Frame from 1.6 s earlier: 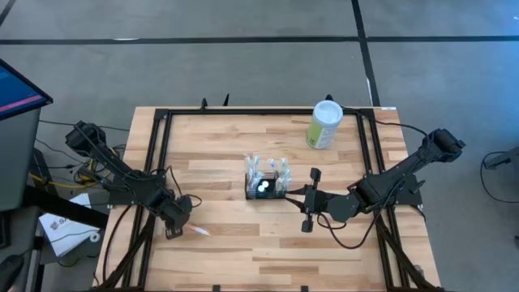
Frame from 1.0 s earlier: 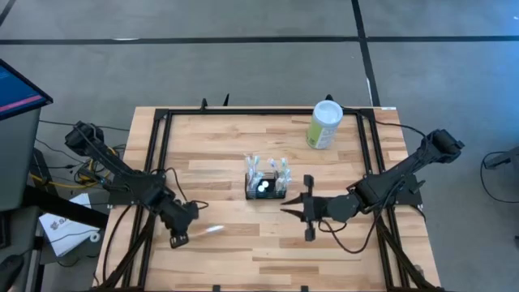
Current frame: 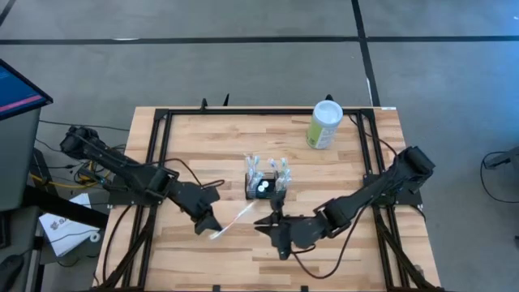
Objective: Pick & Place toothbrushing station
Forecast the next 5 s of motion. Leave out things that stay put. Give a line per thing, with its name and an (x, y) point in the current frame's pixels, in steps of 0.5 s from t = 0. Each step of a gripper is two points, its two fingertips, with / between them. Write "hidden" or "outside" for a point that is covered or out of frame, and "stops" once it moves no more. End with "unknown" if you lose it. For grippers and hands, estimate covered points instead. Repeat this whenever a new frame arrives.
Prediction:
wrapped pink toothbrush: (233, 221) (238, 214) (242, 211) (244, 213) (245, 215) (248, 222) (258, 221) (272, 208) (287, 193) (277, 188) (273, 187)
robot's left gripper: (221, 230)/(221, 230) (226, 225)/(226, 225) (228, 226)/(228, 226) (231, 225)/(231, 225) (232, 224)/(232, 224) (234, 221)/(234, 221) (232, 217)/(232, 218) (226, 220)/(226, 220) (215, 211)/(215, 211) (210, 209)/(210, 209) (209, 208)/(209, 208)
robot's right gripper: (255, 227)/(255, 223) (249, 218)/(249, 215) (247, 217)/(246, 212) (242, 219)/(240, 206) (231, 220)/(230, 211) (237, 221)/(237, 220) (244, 220)/(244, 219) (262, 210)/(262, 209) (275, 192)/(275, 191) (267, 186)/(267, 186) (264, 181)/(264, 180)

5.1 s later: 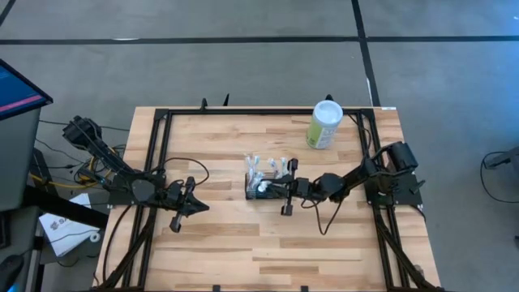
wrapped pink toothbrush: (272, 187) (278, 187) (277, 189) (273, 196) (272, 198) (272, 198) (269, 199) (263, 201) stops
robot's left gripper: (209, 208)/(209, 208) (209, 208)/(209, 209) (214, 199)/(214, 199) (233, 201)/(233, 201) (251, 198)/(250, 204) (260, 193)/(259, 202) (261, 193)/(261, 203) (269, 198)/(269, 202) stops
robot's right gripper: (264, 181)/(265, 180) (267, 184)/(267, 183) (270, 187)/(270, 187) (263, 194)/(263, 193) (262, 198)/(262, 197) (263, 199)/(263, 198) (259, 200)/(259, 200) (255, 205)/(255, 201) (257, 207)/(257, 201) (261, 206)/(261, 201) (261, 203)/(261, 202)

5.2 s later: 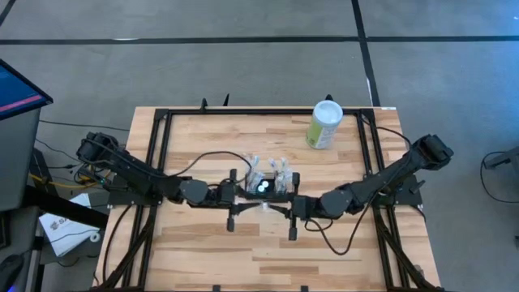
wrapped pink toothbrush: (266, 204) (280, 199) (289, 186) (286, 178) (281, 184) (281, 188) (279, 189) (280, 188) stops
robot's left gripper: (262, 198)/(262, 203) (233, 194)/(233, 197) (219, 190)/(219, 193) (212, 195)/(212, 198) (207, 197)/(206, 200) (206, 187)/(206, 190) (206, 187)/(206, 190) (206, 187)/(206, 190) (206, 187)/(206, 190) (206, 186)/(206, 189) (203, 177)/(203, 180)
robot's right gripper: (263, 203)/(263, 203) (279, 195)/(279, 195) (286, 183)/(286, 183) (285, 177)/(285, 177) (279, 184)/(279, 184) (279, 188)/(280, 186) (280, 191)/(281, 188) (280, 189)/(281, 186) (287, 186)/(291, 176) (310, 173)/(314, 164) (322, 159)/(327, 152)

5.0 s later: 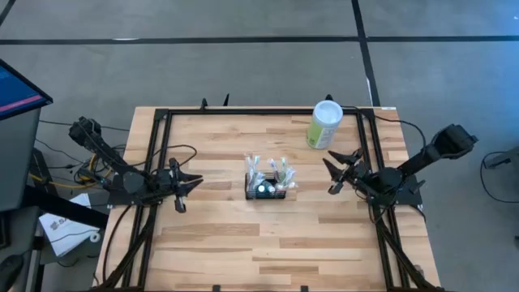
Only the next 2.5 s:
robot's left gripper: (203, 177)/(203, 180) (192, 165)/(193, 168) (191, 160)/(192, 163) (196, 166)/(197, 169) (200, 171)/(201, 174) (201, 172)/(202, 175)
robot's right gripper: (322, 159)/(327, 152) (342, 148)/(348, 144) (348, 144)/(353, 140) stops

